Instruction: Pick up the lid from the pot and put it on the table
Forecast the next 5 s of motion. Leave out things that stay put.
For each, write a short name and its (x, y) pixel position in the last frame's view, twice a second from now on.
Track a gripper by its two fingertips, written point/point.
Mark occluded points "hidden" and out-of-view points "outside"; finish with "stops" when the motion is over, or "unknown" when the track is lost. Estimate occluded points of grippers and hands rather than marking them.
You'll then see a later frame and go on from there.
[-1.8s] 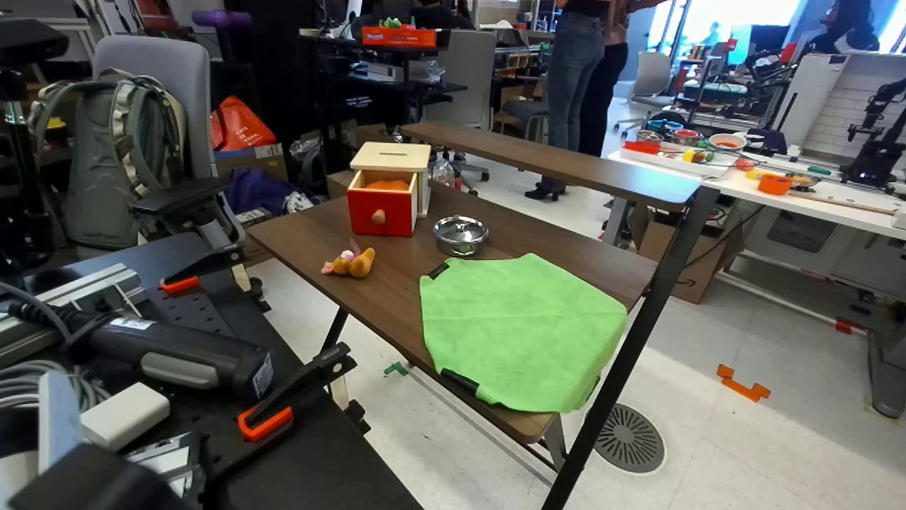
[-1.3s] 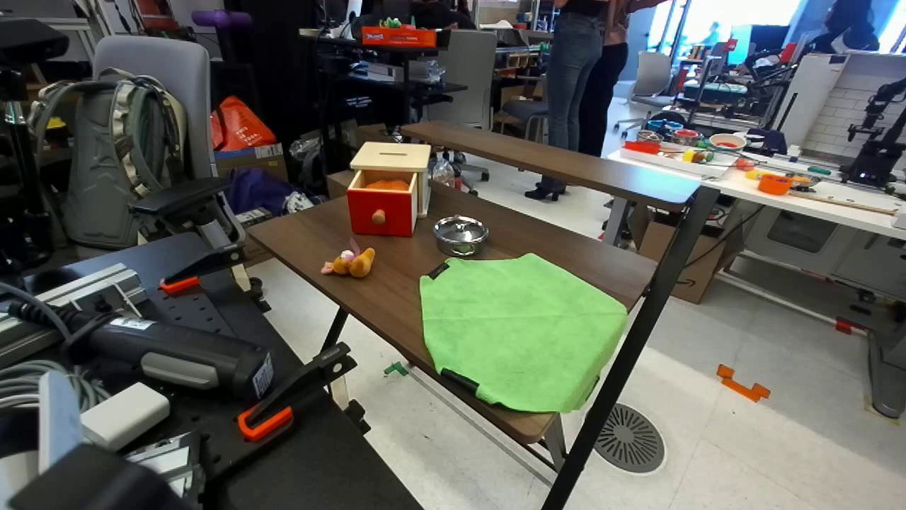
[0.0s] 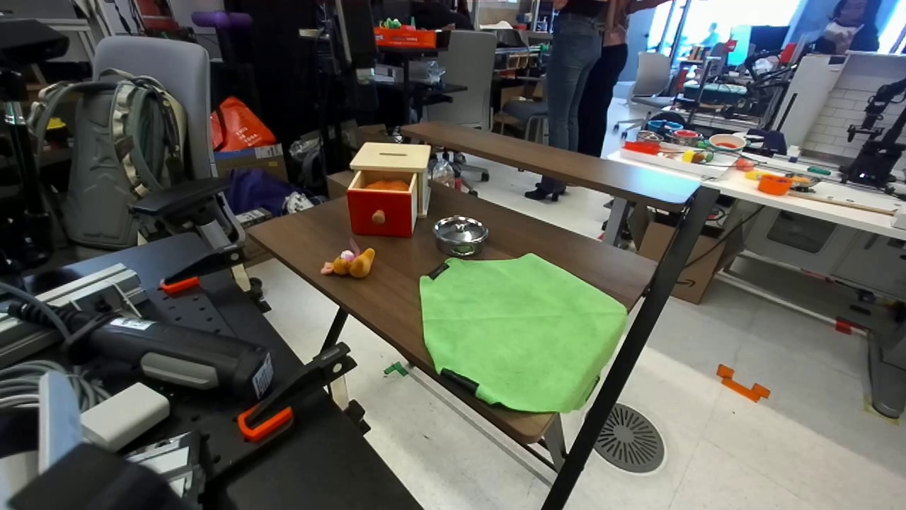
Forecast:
gripper: (374, 108)/(364, 109) (443, 163)/(442, 153) (451, 205)/(456, 191) (462, 224)/(470, 207) (469, 234)/(474, 223) (473, 225)/(474, 221) (465, 223)/(471, 209) (462, 222)/(470, 203) (460, 229)/(467, 213) (464, 229)/(466, 224) (467, 226)/(469, 221)

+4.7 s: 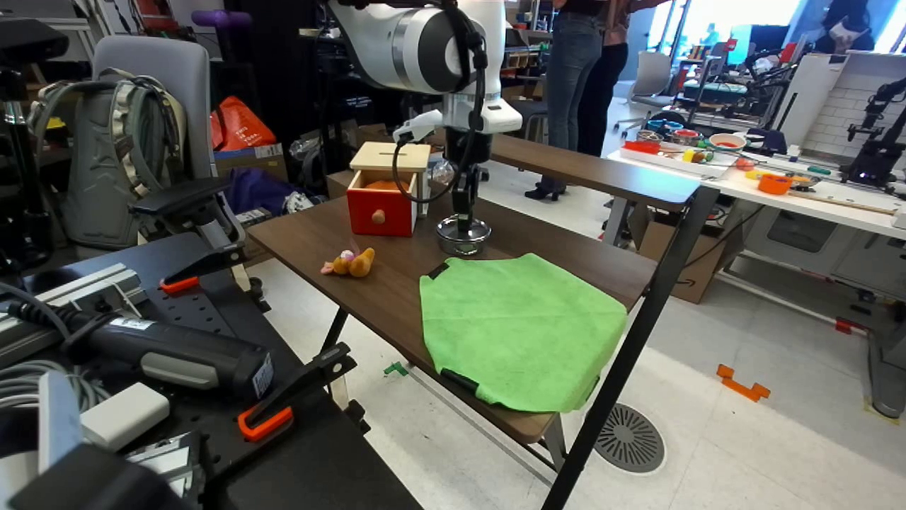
round steel pot lid: (463, 228) (471, 212) (489, 214) (507, 218) (518, 227) (528, 237) stops
gripper: (465, 229)/(467, 225) (473, 213)/(475, 209) (495, 194)/(495, 189) (512, 215)/(512, 210) (526, 235)/(526, 230) (533, 241)/(532, 236) (527, 242)/(527, 237) (525, 244)/(525, 239) (525, 246)/(524, 237) (524, 247)/(523, 228) (520, 238)/(519, 218)

